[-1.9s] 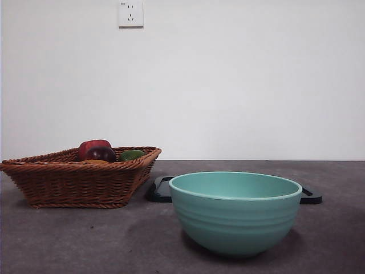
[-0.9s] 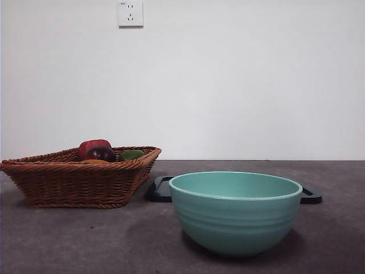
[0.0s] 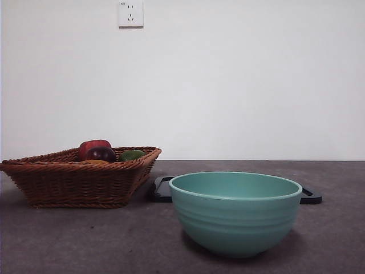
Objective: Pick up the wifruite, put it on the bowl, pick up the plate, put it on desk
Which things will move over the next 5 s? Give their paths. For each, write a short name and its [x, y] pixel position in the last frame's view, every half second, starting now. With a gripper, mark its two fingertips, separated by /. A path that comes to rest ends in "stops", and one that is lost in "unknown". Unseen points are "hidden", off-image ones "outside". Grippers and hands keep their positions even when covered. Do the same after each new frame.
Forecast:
orange-brown fruit: [94, 174] [94, 174] [94, 174] [94, 174] [94, 174] [94, 174] [94, 174] [94, 174] [93, 174] [89, 173] [87, 112]
left gripper: outside outside outside outside outside outside [7, 71]/[62, 27] [53, 122]/[107, 112] [68, 171]/[115, 167] [67, 182]/[106, 180] [71, 123]/[110, 122]

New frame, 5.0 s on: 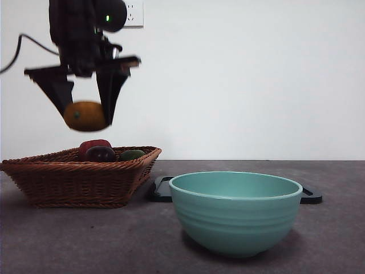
orange-brown fruit: [86, 116] [106, 33] [181, 24] [224, 140] [238, 165] [243, 171] [245, 186] [243, 207] [241, 213] stops
left gripper: [70, 126]/[109, 125] [91, 55]/[134, 43] [159, 51]/[217, 37] [198, 153]/[256, 157] [212, 179]/[270, 183] [220, 183]/[276, 189] [220, 197]/[281, 205] [209, 206]/[275, 214] outside outside outside

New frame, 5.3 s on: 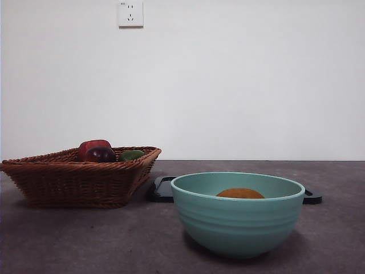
orange-brown fruit: [240, 213] [240, 213] [240, 213] [239, 213] [234, 209] [235, 190] hidden hidden hidden hidden hidden
teal bowl: [238, 214] [238, 214] [238, 214] [238, 214] [239, 209] [240, 186] [225, 165] [220, 173] stops
right gripper: outside [317, 43]/[364, 67] [289, 115]/[352, 134] [272, 179]/[328, 186] [264, 199]/[302, 203] [272, 178]/[279, 179] [255, 158]/[260, 159] [247, 155]/[258, 157] [252, 88]/[299, 95] outside outside

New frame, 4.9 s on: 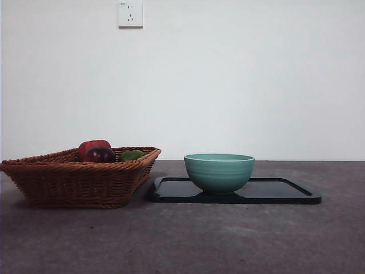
orange-brown fruit: hidden hidden hidden hidden hidden hidden hidden hidden [214, 172] [217, 162] [214, 74]
left gripper: outside outside [125, 21]/[185, 0] [158, 75]/[224, 52] [183, 127]/[246, 114] [199, 157]/[254, 151] [199, 163]/[251, 159] [200, 164]/[247, 160] [198, 173]/[243, 169] [202, 164]/[237, 162] [201, 81]/[233, 74]

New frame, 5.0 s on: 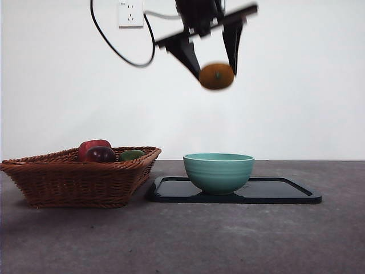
orange-brown fruit: [216, 77] [152, 22] [33, 70] [72, 141] [84, 162] [86, 172] stops
left gripper: [203, 83]/[236, 76] [139, 29]/[174, 25] [13, 79]/[61, 78] [59, 145]/[96, 143] [69, 164]/[111, 161] [67, 169]/[118, 165] [66, 73]/[120, 50] outside outside outside outside

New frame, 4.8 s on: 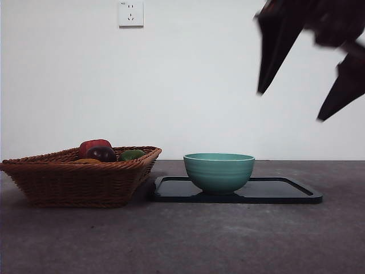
teal bowl: [218, 173] [218, 173] [219, 172] [228, 139] [234, 140] [239, 185] [245, 211] [242, 212] stops
right gripper: [260, 94]/[320, 120] [222, 144]/[272, 157] [236, 165]/[257, 171] [253, 132]/[264, 135] [266, 131]/[271, 132] [274, 177]/[281, 178] [269, 189]/[295, 192] [244, 119]/[302, 134] outside outside outside

